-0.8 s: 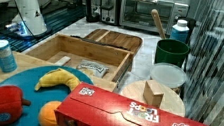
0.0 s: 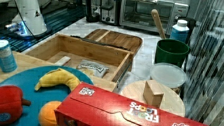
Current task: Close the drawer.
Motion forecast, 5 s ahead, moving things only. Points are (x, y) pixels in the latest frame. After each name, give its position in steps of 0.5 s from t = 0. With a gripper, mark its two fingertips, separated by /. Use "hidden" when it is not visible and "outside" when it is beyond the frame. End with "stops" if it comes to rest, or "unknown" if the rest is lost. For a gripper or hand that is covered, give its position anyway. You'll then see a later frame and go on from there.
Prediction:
wooden drawer with black handle: (82, 63) (82, 63) (82, 63) (82, 63) (82, 63) (81, 63) (80, 65) (77, 67) (69, 75) (61, 82) (55, 88)
black robot gripper: outside outside outside (112, 21)/(114, 20) (113, 29)/(115, 29) (109, 37)/(111, 37) (101, 43)/(103, 42) (94, 49)/(96, 48) (88, 57)/(90, 57) (81, 65)/(84, 64) (75, 72)/(77, 71)

